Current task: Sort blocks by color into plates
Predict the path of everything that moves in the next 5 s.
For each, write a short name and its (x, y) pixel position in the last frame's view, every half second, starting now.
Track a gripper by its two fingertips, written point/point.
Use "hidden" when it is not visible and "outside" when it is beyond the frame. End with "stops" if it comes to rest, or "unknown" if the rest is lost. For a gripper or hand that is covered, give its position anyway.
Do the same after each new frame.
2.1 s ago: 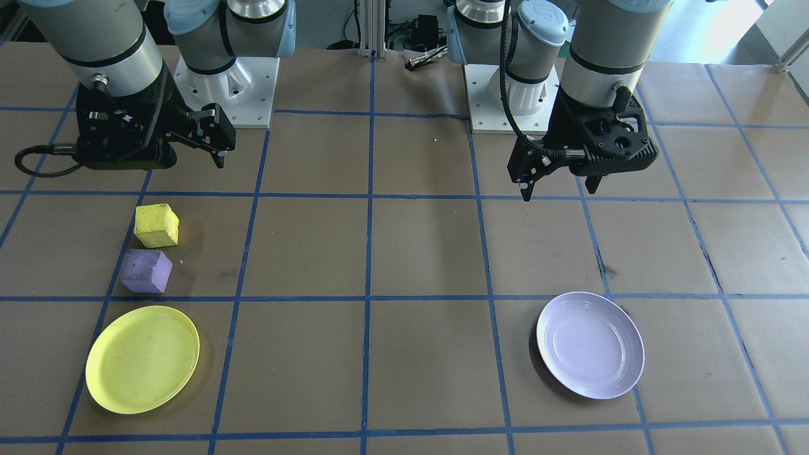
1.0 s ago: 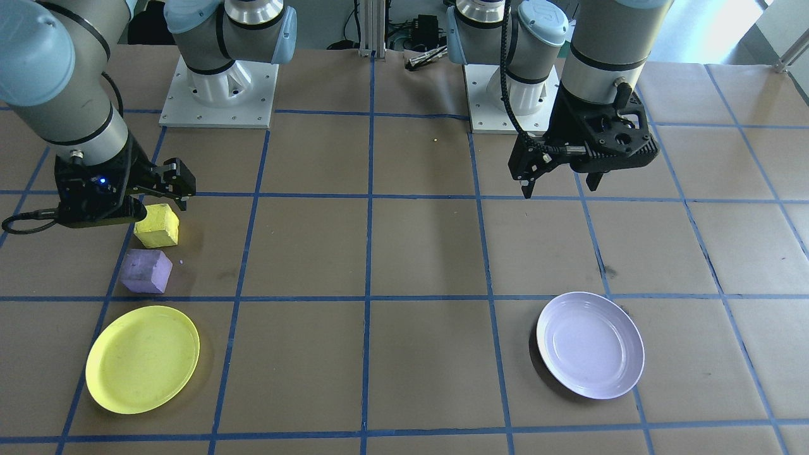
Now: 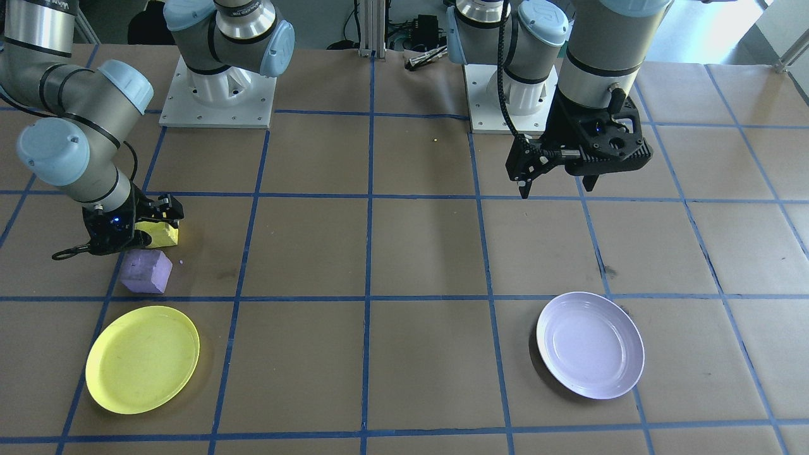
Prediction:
yellow block: (157, 225) (144, 255) (132, 285) (122, 315) (146, 346) stops
purple block: (147, 270) (147, 270) (147, 270) (147, 270) (147, 270) (147, 270) (147, 270) (161, 269) (194, 264) (227, 260) hidden
left gripper: (176, 230)/(137, 238) (162, 259)/(124, 268) (148, 287)/(111, 298) (137, 315)/(99, 330) (152, 331)/(110, 378) (156, 314)/(116, 346) (158, 292)/(121, 303) (175, 276)/(139, 277) (211, 268)/(175, 274) (247, 260)/(211, 270) (340, 245)/(298, 251)

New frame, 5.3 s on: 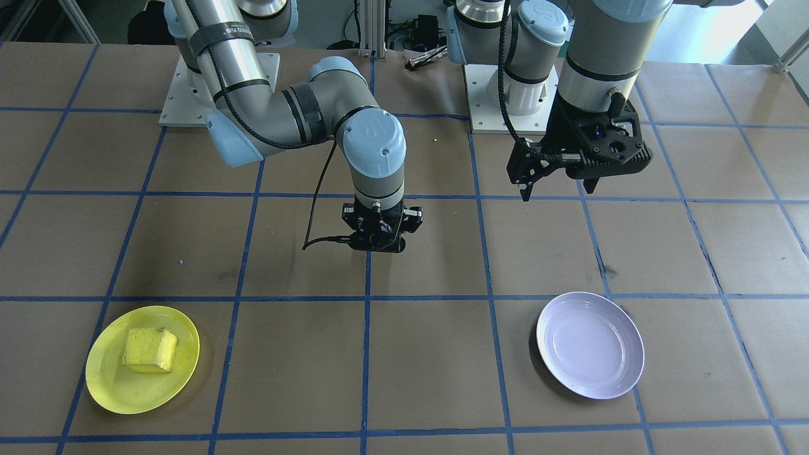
purple block: hidden hidden (407, 241) (407, 241) (407, 241) (407, 241) (407, 241) (407, 241) (438, 256) (504, 288) (569, 320)
left gripper: (404, 235)/(359, 238) (388, 242)/(346, 247) (371, 249)/(334, 256) (300, 238)/(255, 243) (268, 196)/(218, 195) (244, 149)/(192, 141) (237, 133)/(184, 123) stops
right gripper: (526, 201)/(590, 193) (514, 203)/(577, 197) (502, 206)/(564, 200) (458, 201)/(506, 200) (426, 218)/(469, 218) (397, 240)/(438, 240) (388, 248)/(426, 248) (390, 249)/(424, 249) (421, 261)/(455, 264) (488, 288)/(523, 297) (554, 314)/(591, 329)

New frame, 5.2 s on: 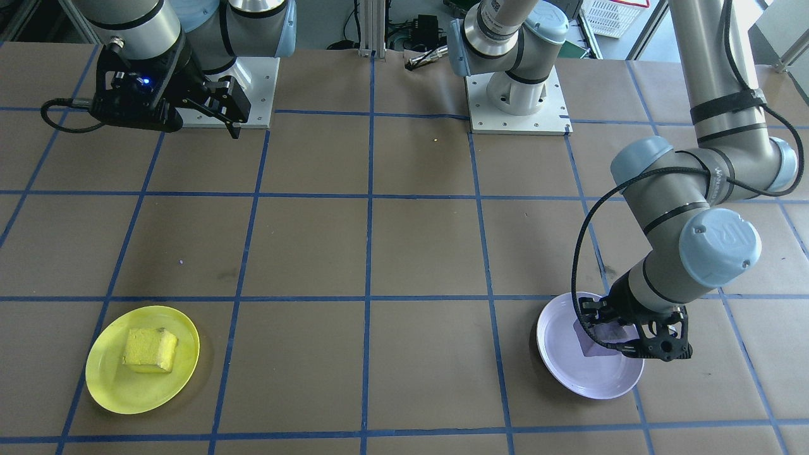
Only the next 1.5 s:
right gripper: (584, 326)/(622, 344) (572, 288)/(620, 296) (559, 250)/(617, 249) (551, 225)/(616, 217)

